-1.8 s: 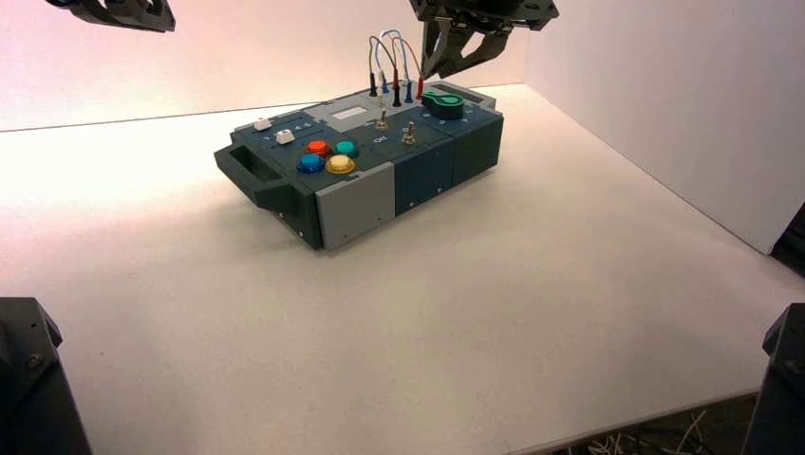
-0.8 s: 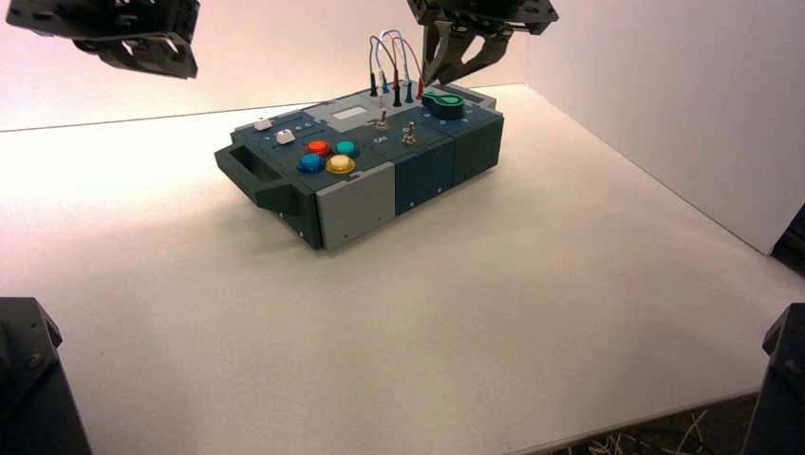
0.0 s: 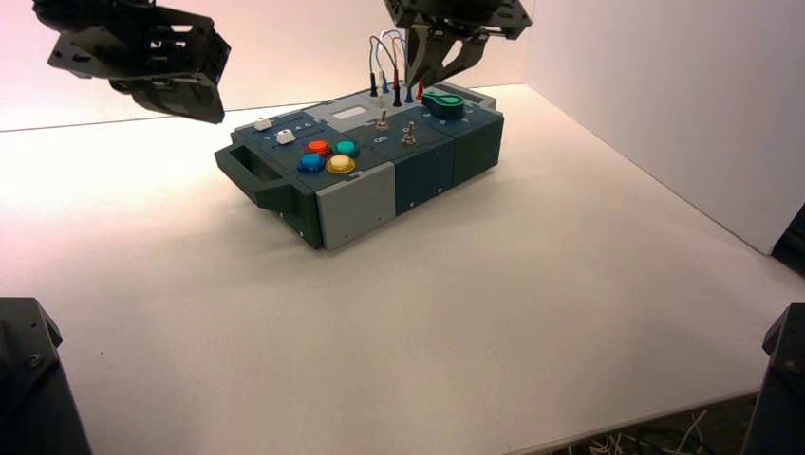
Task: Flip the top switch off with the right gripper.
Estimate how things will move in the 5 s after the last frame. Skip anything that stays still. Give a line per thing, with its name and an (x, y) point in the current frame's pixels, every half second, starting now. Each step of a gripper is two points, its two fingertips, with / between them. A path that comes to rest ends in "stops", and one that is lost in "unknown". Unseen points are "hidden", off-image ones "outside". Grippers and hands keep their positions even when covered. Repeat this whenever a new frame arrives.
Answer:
left gripper: (214, 123)/(223, 121) (235, 143)/(243, 142) (245, 149)/(252, 147) (249, 156)/(255, 153) (249, 163)/(255, 161) (251, 164)/(257, 162) stops
right gripper: (407, 88)/(423, 85) (400, 89)/(414, 88) (396, 87)/(409, 87) (391, 87)/(405, 86) (387, 87)/(401, 85) (390, 95)/(401, 94) (392, 103)/(400, 102) (391, 108)/(398, 106) stops

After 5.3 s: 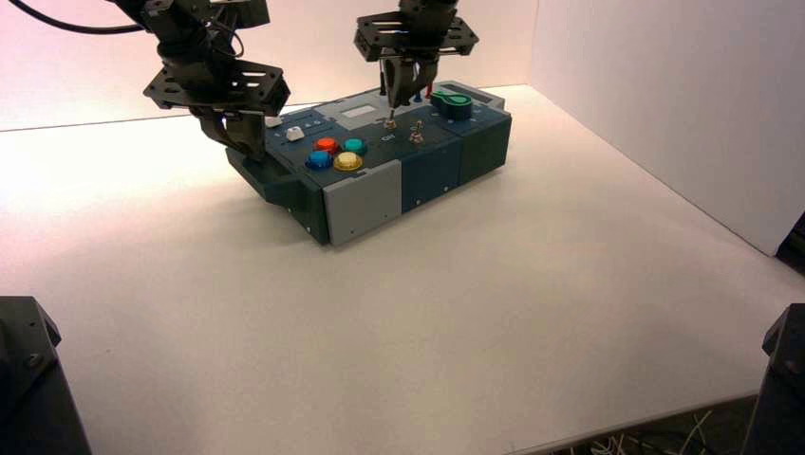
left gripper: (258, 161)/(264, 158) (258, 161)/(264, 158) (258, 161)/(264, 158) (258, 161)/(264, 158) (258, 161)/(264, 158) (258, 161)/(264, 158) (258, 161)/(264, 158) (259, 161)/(265, 158) (259, 161)/(265, 158) (258, 156)/(264, 154) (258, 140)/(265, 137)
right gripper: (391, 108)/(396, 107) (390, 109)/(395, 107) (388, 109)/(393, 108) (394, 111)/(399, 110) (399, 114)/(403, 113) (396, 114)/(400, 113) (393, 112)/(398, 111) (381, 108)/(386, 107) (375, 91)/(380, 90) (382, 76)/(387, 74) (391, 70)/(396, 69)

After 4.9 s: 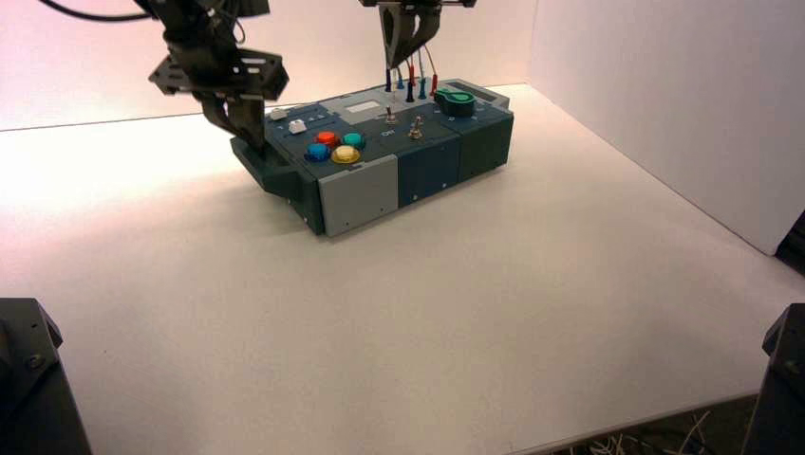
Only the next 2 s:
left gripper: (257, 150)/(263, 147) (265, 99)/(272, 97) (264, 77)/(272, 74) (257, 36)/(271, 35) (242, 12)/(261, 13)
right gripper: (389, 69)/(394, 68) (399, 73)/(404, 72) (430, 21)/(435, 21) outside outside

